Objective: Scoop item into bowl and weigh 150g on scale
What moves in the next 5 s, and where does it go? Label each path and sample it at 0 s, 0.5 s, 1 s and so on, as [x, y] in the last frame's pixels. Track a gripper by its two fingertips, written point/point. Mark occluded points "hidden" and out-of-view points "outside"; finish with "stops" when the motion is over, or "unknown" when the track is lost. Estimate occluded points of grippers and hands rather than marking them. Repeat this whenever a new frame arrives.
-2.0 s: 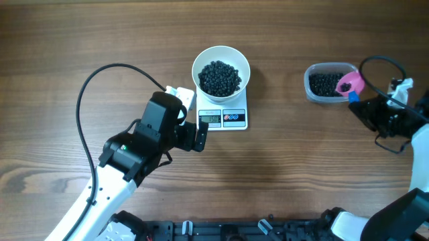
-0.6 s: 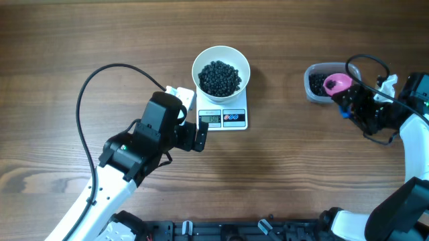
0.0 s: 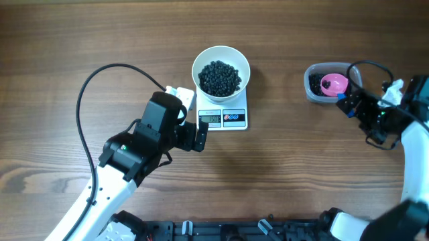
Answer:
robot's right gripper: [339, 103]/[361, 124] [348, 106]/[376, 125] [333, 108]/[363, 123] [332, 108]/[361, 124] [335, 103]/[364, 120] [327, 82]/[363, 88] [321, 98]/[359, 99] [318, 112]/[358, 111] [319, 115]/[359, 114] [318, 118]/[359, 116] [312, 122]/[351, 120]

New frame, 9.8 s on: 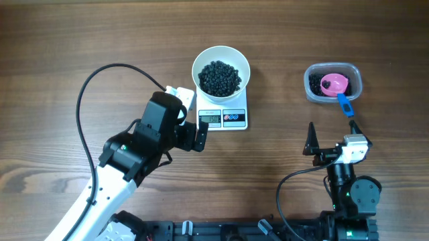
robot's left gripper: [174, 116]/[207, 127] [174, 116]/[207, 127] [162, 117]/[197, 126] [137, 113]/[175, 115] [117, 114]/[154, 111] [110, 123]/[145, 121] [106, 125]/[141, 123] [104, 123]/[139, 120] [108, 122]/[142, 121] [117, 127]/[150, 127] [120, 126]/[155, 129]

